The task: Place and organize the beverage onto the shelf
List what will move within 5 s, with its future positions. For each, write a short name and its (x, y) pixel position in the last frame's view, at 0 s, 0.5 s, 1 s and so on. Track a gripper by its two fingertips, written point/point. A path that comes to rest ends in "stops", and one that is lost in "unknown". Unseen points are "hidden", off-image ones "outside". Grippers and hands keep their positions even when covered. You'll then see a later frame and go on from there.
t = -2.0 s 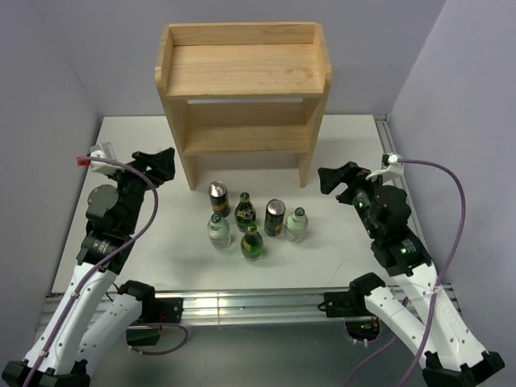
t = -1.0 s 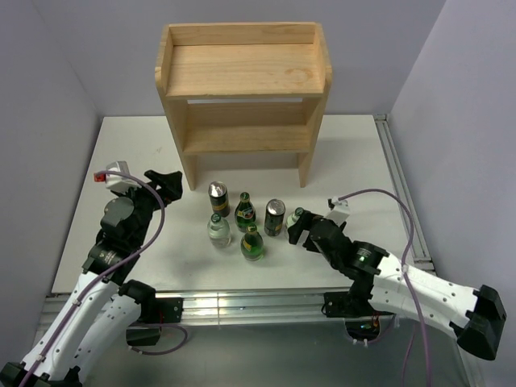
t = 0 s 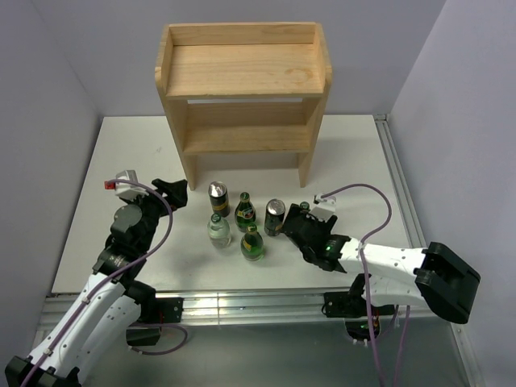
clear glass bottle: (301, 222) (301, 221) (302, 217) (303, 211) (307, 166) (307, 111) (305, 74) (302, 55) stops
robot's right gripper: (288, 218)/(313, 225) (286, 217)/(312, 224) (292, 216)/(312, 223) (292, 209)/(313, 215) (288, 170)/(312, 175) (289, 91)/(320, 95) (293, 63)/(325, 63) (277, 68)/(306, 66) (280, 63)/(308, 63) (275, 65)/(310, 67) (286, 75)/(322, 78)

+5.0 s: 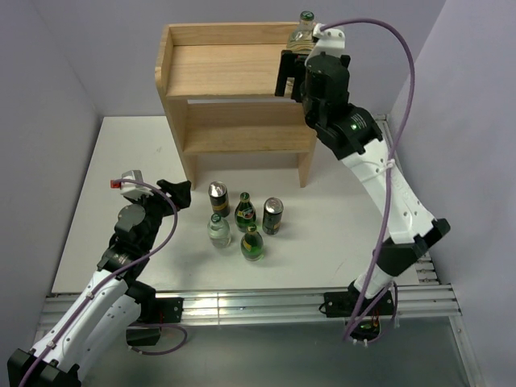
black and yellow can: (272, 216) (272, 216) (272, 216) (272, 216) (274, 215) (275, 213) (279, 192) (290, 150) (293, 128) (292, 121) (291, 119)
robot's right gripper: (285, 73)/(320, 76) (284, 146)/(320, 147) (275, 221)/(303, 219) (261, 216)/(288, 217) (261, 210)/(287, 212) (264, 213)/(282, 214) (267, 203)/(285, 204) (277, 148)/(298, 151) (282, 132)/(302, 135) (281, 124)/(301, 127) (276, 118)/(305, 124)

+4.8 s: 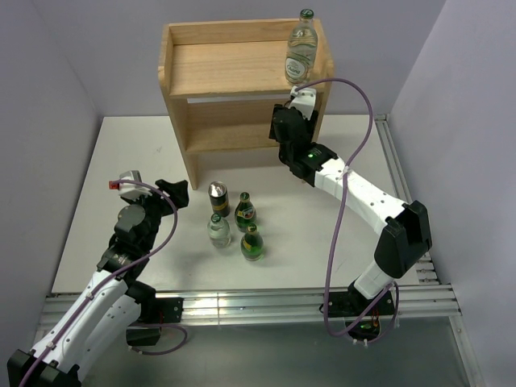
green glass bottle: (252, 244) (252, 244) (252, 244) (252, 244) (252, 244) (252, 244) (252, 244) (254, 242) (256, 240) (252, 208) (225, 168)
robot's right gripper: (280, 122)/(302, 126) (276, 118)/(306, 124) (277, 130)/(307, 136) (271, 161)/(302, 165) (255, 243)/(281, 235) (239, 257)/(266, 247) (239, 251)/(264, 242) (237, 248)/(261, 240) (240, 244)/(261, 237) (239, 210)/(264, 204) (207, 152)/(234, 147)

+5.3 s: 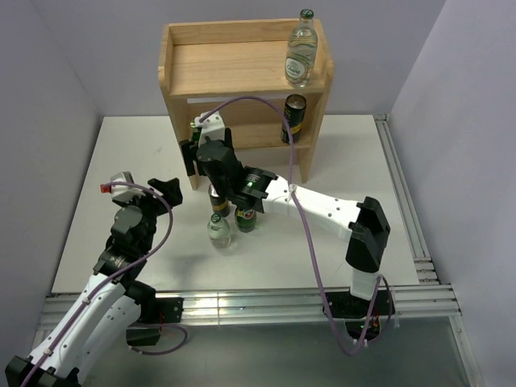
green glass bottle: (202, 148) (199, 133) (198, 125) (198, 125) (198, 132) (196, 139) (199, 127) (205, 120) stops
robot's right gripper: (189, 153)/(214, 145) (187, 153)/(211, 146) (187, 138)/(211, 133) (188, 142)/(211, 137) (196, 150)/(219, 145) (185, 159)/(209, 151) (190, 137)/(217, 131) (192, 133)/(218, 129) (199, 118)/(224, 116) (196, 124)/(220, 121) (194, 125)/(219, 122)

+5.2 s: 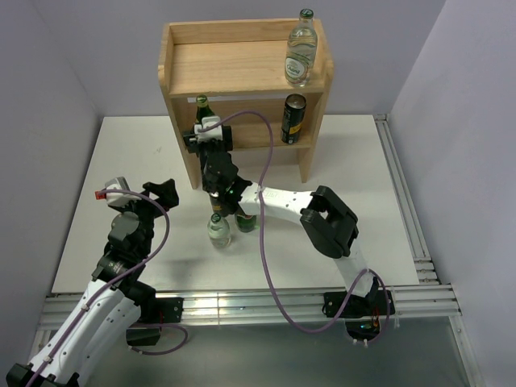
robot's right gripper: (194, 126)/(219, 123) (194, 131)/(218, 128) (192, 125)/(216, 122) (188, 122)/(212, 119) (188, 121)/(213, 118) (188, 120)/(217, 118) (183, 124)/(214, 120) (190, 146)/(222, 140) (223, 184)/(255, 183) (227, 207)/(255, 206) (230, 210)/(257, 210)

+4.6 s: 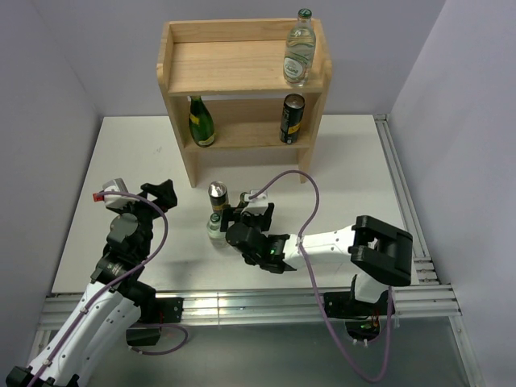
green glass bottle: (245, 214) (245, 214) (245, 213) (245, 212) (246, 208) (227, 172) (225, 146) (224, 134) (231, 127) (231, 123) (232, 123)
robot's right gripper: (226, 209)/(254, 208) (232, 210)/(259, 210) (231, 208)/(256, 207) (232, 204)/(253, 203) (236, 205)/(258, 202) (214, 163)/(238, 160) (215, 133)/(239, 131) (216, 124)/(240, 122) (222, 118)/(246, 117) stops

